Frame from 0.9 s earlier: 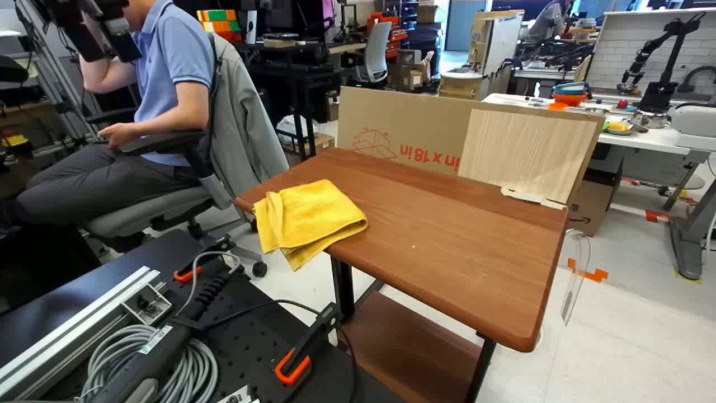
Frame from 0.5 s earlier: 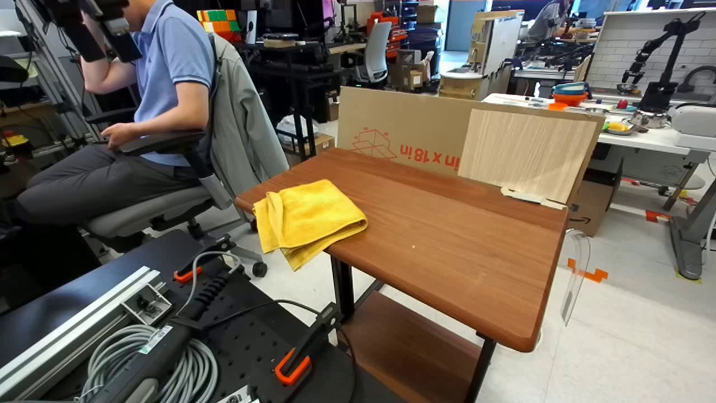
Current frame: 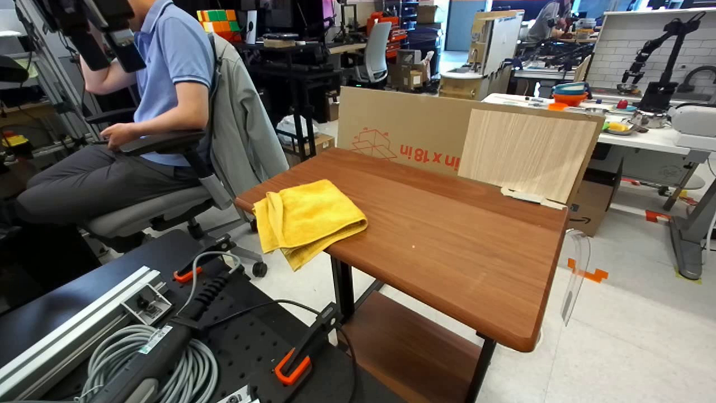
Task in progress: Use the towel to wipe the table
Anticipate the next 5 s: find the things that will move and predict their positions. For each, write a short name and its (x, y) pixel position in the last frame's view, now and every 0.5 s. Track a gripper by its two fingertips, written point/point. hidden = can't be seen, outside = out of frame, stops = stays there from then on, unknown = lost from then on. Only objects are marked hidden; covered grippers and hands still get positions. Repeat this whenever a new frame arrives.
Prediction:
yellow towel: (308, 221) (308, 221) (308, 221) (308, 221) (308, 221) (315, 221) (340, 222) (381, 239) (379, 219) (413, 212) (442, 225)
gripper: (135, 68)/(103, 67) (223, 138)/(199, 123) (293, 192)/(280, 168) (297, 199)/(285, 175) (300, 217)/(292, 193) (320, 237)/(316, 211) (341, 242)/(340, 213) (383, 268)/(387, 235) (375, 246)/(379, 218) (401, 237)/(408, 212) (467, 261)/(478, 231)

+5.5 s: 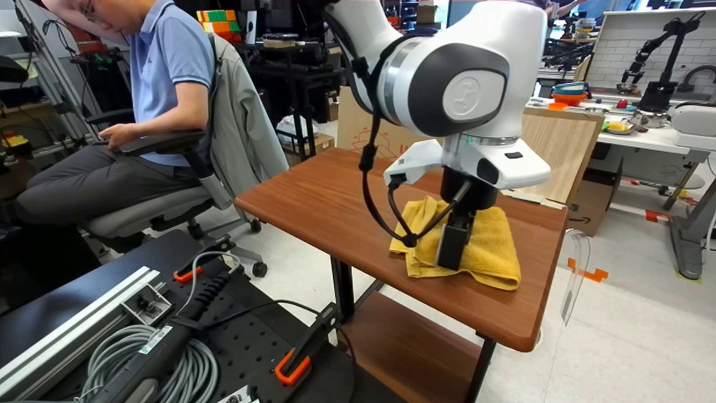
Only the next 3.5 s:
yellow towel: (460, 242) (403, 227) (347, 212) (338, 204) (365, 203) (420, 219) (470, 257) (474, 257)
gripper: (448, 278)/(458, 247) (358, 231)/(360, 206) (308, 215)/(307, 194) (305, 211)/(303, 191) (350, 211)/(351, 190) (397, 224)/(401, 200) (439, 271)/(447, 241) (440, 237)/(447, 207)

